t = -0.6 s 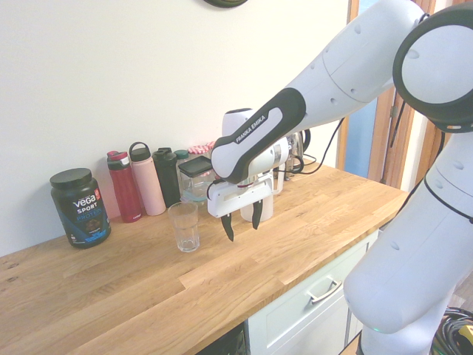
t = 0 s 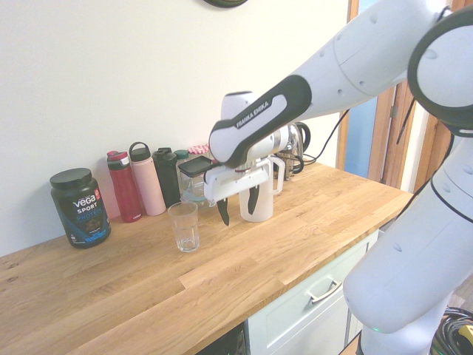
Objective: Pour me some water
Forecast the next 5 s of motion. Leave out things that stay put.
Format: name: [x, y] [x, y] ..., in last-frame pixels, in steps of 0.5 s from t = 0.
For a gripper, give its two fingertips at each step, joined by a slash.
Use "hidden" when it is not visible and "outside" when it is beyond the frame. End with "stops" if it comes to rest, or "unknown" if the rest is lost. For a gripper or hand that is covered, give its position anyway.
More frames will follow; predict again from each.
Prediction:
translucent pitcher with blue lid: [256, 183] [256, 183] [256, 183] [256, 183] [256, 183] [256, 183] [256, 181] [245, 173] [226, 179] [220, 191] [223, 189]
robot gripper: [228, 226]/[251, 214] [241, 209]/[262, 198] [254, 192]/[273, 182] [267, 175]/[284, 167] [269, 174]/[281, 168] [272, 173]/[278, 170] [273, 170]/[276, 169] [262, 160]/[265, 158] [242, 160]/[245, 158] [232, 169]/[234, 167] [230, 166]/[232, 163]

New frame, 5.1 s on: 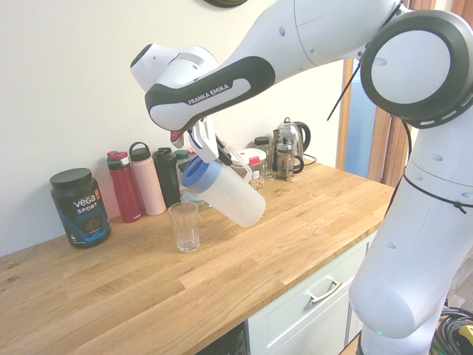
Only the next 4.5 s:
translucent pitcher with blue lid: [224, 189] [227, 189] [230, 192] [229, 192] [229, 189] [238, 171] [254, 170] [258, 172] [261, 175] [264, 177]
robot gripper: [230, 165]/[232, 162] [231, 166]/[233, 163] [232, 168]/[234, 165] [230, 168]/[232, 165] [231, 165]/[232, 162] [246, 146]/[249, 143] [269, 149]/[272, 146] [273, 159]/[277, 157] [275, 165]/[279, 164] [277, 167]/[281, 166]

